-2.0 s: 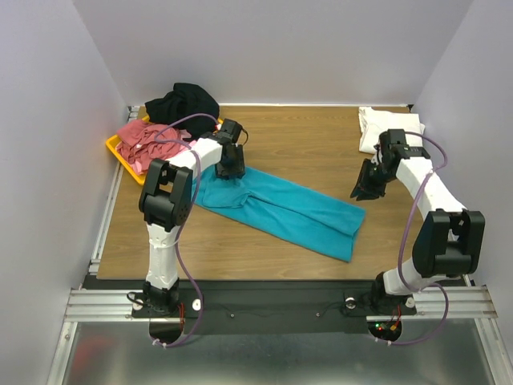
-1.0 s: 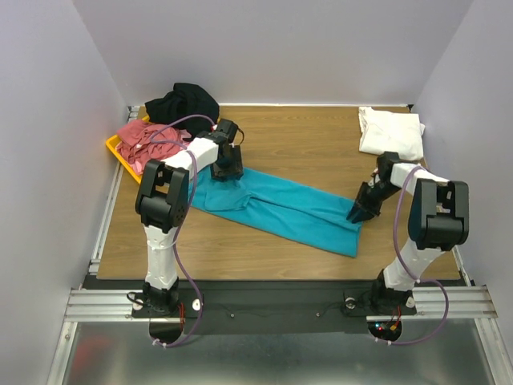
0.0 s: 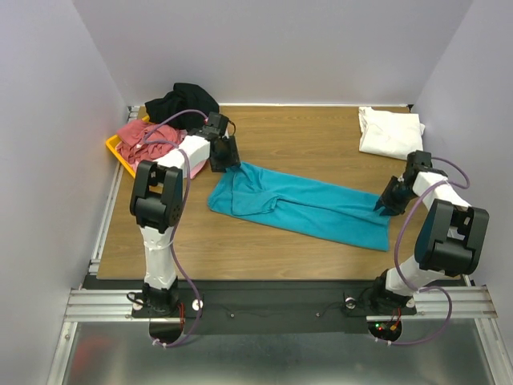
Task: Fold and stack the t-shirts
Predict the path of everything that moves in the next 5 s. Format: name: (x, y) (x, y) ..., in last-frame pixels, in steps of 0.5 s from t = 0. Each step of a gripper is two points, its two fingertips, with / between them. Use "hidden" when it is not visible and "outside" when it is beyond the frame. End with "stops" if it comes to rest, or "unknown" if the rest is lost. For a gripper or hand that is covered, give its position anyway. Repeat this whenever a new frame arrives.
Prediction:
teal t-shirt: (298, 205) (298, 205) (298, 205) (298, 205) (298, 205) (299, 205) (299, 205) (301, 201) (302, 196) (299, 195) (290, 199)
robot's left gripper: (226, 170)/(238, 167) (230, 169)/(240, 166) (234, 167)/(235, 166) (230, 166)/(230, 166) (223, 168)/(228, 167) (223, 153)/(238, 149) (252, 193)/(268, 191) (259, 173)/(275, 171) (256, 160)/(272, 158) (249, 160)/(267, 158) (238, 172)/(257, 170)
robot's right gripper: (375, 210)/(380, 213) (372, 211)/(377, 214) (372, 212)/(377, 216) (374, 216)/(379, 220) (374, 216)/(379, 220) (367, 202)/(379, 211) (360, 204)/(373, 213) (350, 214)/(364, 221) (339, 222)/(353, 228) (341, 211)/(357, 215) (339, 224)/(355, 228)

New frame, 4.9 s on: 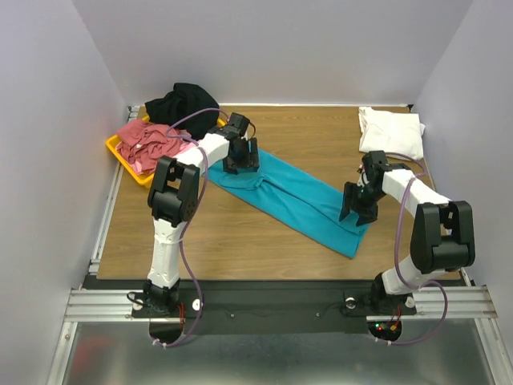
teal t-shirt: (289, 200) (296, 196) (301, 196) (303, 196) (304, 196) (301, 194) (297, 188) (293, 185) (289, 183) stops
robot's left gripper: (238, 173)/(257, 170) (248, 158)/(266, 155) (266, 151)/(283, 149) (255, 145)/(274, 140) (251, 163)/(270, 159) (259, 154)/(277, 150) (270, 147)/(286, 143) (268, 139)/(283, 134) (261, 128)/(274, 121) (261, 125)/(279, 122) (248, 213)/(270, 214)
robot's right gripper: (340, 220)/(356, 224) (332, 232)/(347, 236) (313, 229)/(328, 232) (320, 208)/(336, 209) (320, 228)/(336, 229) (309, 234)/(322, 236) (287, 224)/(299, 224) (279, 221)/(291, 222) (279, 221)/(291, 221) (290, 211)/(306, 211) (315, 239)/(331, 239)

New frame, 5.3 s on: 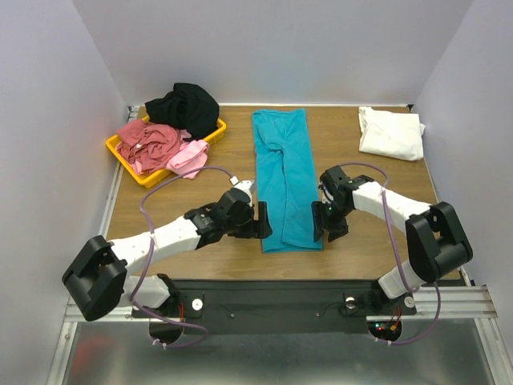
teal t-shirt: (286, 181) (286, 181) (286, 181) (286, 181) (286, 180) (283, 176) (282, 165) (280, 153) (278, 150) (278, 146) (278, 143)
robot's left gripper: (249, 230)/(271, 231) (251, 238)/(273, 238) (252, 244)/(273, 245) (262, 248)/(268, 248) (267, 249)/(267, 249) (269, 239)/(269, 239) (266, 204)/(266, 204) (258, 179)/(258, 179) (256, 161)/(256, 161) (256, 148)/(256, 148) (255, 141)/(255, 141)
robot's right gripper: (314, 240)/(327, 240) (317, 249)/(321, 250) (319, 250)/(319, 250) (319, 250)/(319, 250) (319, 250)/(319, 250) (311, 227)/(311, 227) (303, 209)/(303, 209) (299, 186)/(299, 186) (299, 169)/(299, 169) (301, 160)/(301, 160) (303, 149)/(303, 149)

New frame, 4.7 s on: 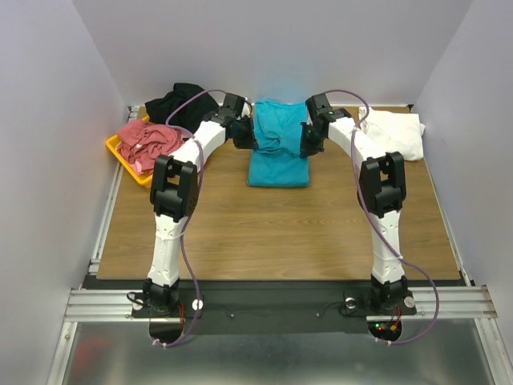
teal t-shirt: (279, 144) (278, 143) (280, 143) (280, 143) (280, 143) (280, 143) (280, 143) (280, 143) (287, 153) (287, 178) (288, 206)
robot's left gripper: (257, 147)/(257, 147) (256, 138)/(256, 138) (246, 141)/(265, 134) (242, 173)/(262, 169) (243, 178)/(261, 175) (244, 179)/(259, 177) (245, 181)/(258, 180) (250, 180)/(254, 179) (253, 186)/(253, 186) (258, 217)/(258, 217) (267, 241)/(267, 241)
robot's right gripper: (302, 156)/(302, 156) (304, 148)/(304, 148) (300, 137)/(317, 142) (304, 168)/(321, 173) (303, 177)/(319, 181) (303, 183)/(314, 186) (304, 183)/(313, 185) (303, 182)/(307, 183) (308, 193)/(308, 193) (319, 212)/(319, 212) (331, 232)/(331, 232)

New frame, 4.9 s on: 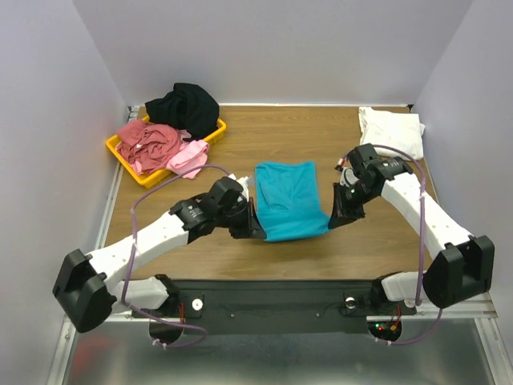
teal t-shirt: (289, 201) (287, 226) (286, 242) (286, 242) (287, 239) (287, 237) (286, 233) stops
robot's left gripper: (265, 235)/(265, 235) (271, 266)/(271, 266) (273, 274)/(273, 274) (267, 270)/(267, 270) (264, 253)/(264, 253) (258, 242)/(258, 242) (249, 231)/(249, 231) (229, 182)/(248, 167) (242, 199)/(265, 190) (246, 233)/(270, 227) (244, 242)/(268, 235)
robot's right gripper: (329, 227)/(329, 227) (328, 238)/(328, 238) (324, 235)/(324, 235) (323, 230)/(323, 230) (322, 220)/(322, 220) (318, 212)/(318, 212) (311, 199)/(311, 199) (296, 169)/(316, 173) (300, 189)/(319, 193) (313, 197)/(331, 205) (310, 207)/(328, 214)

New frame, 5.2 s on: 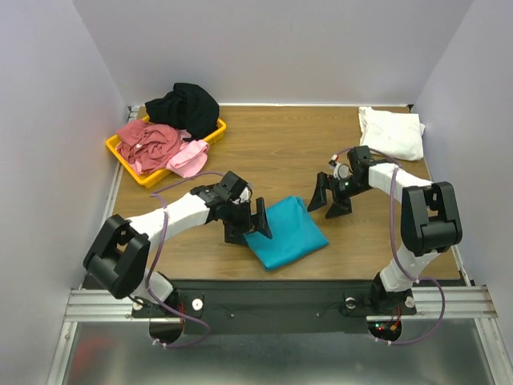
teal t-shirt: (283, 233) (282, 234) (280, 235) (278, 234) (284, 217) (307, 179) (338, 147) (371, 126) (384, 125) stops
robot's left gripper: (248, 243)/(271, 237) (248, 249)/(271, 244) (251, 247)/(274, 242) (253, 246)/(276, 242) (250, 237)/(273, 232) (226, 225)/(249, 218) (223, 238)/(245, 232) (223, 240)/(245, 234) (223, 238)/(245, 231) (220, 240)/(243, 232) (221, 236)/(244, 227)
robot's right gripper: (308, 210)/(325, 216) (297, 221)/(313, 225) (283, 229)/(299, 229) (277, 230)/(284, 230) (283, 226)/(284, 226) (316, 171)/(317, 171) (348, 143)/(349, 143) (374, 119)/(376, 120) (403, 121)/(404, 122) (397, 123)/(398, 123) (391, 125)/(412, 133)

